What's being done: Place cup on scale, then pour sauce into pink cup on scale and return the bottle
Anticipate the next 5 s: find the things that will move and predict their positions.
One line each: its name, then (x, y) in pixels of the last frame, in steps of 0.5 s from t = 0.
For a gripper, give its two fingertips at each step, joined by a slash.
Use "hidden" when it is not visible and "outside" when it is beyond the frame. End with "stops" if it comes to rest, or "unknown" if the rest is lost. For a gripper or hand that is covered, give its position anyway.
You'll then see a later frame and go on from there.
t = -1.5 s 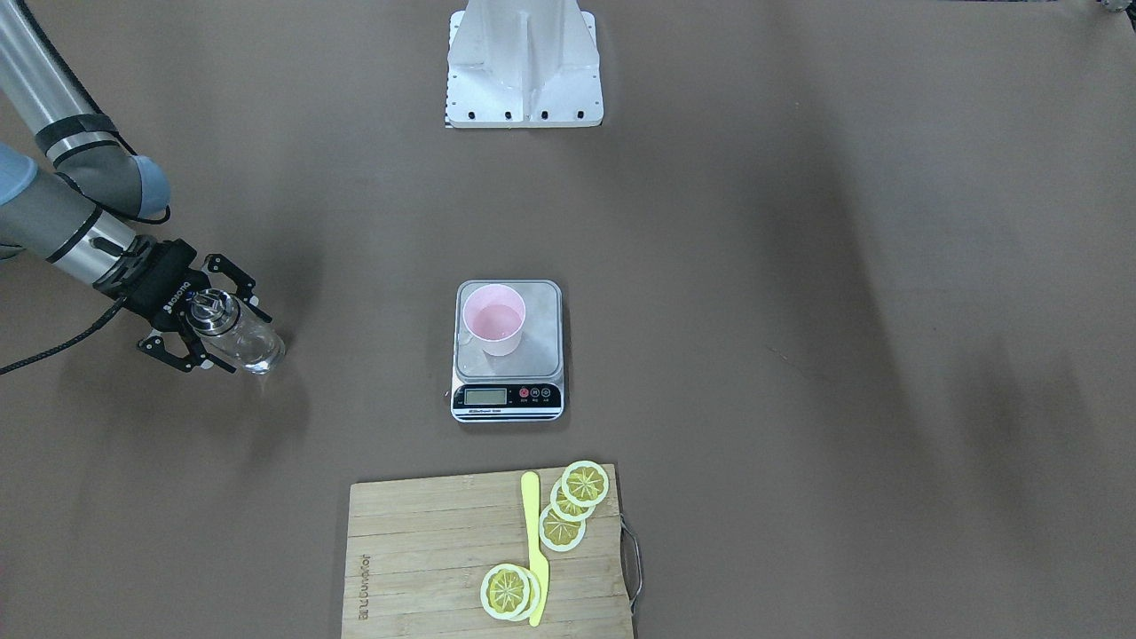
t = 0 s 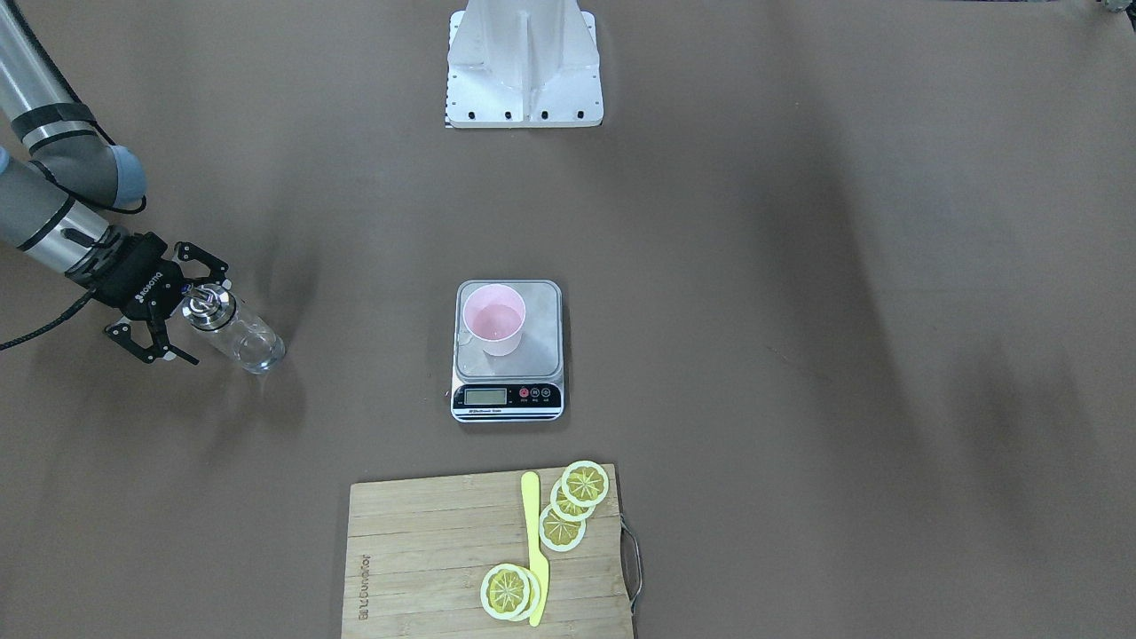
black robot gripper: (241, 309)/(197, 362) (175, 314)/(118, 366) (114, 319)/(46, 369) outside outside outside outside outside outside outside outside

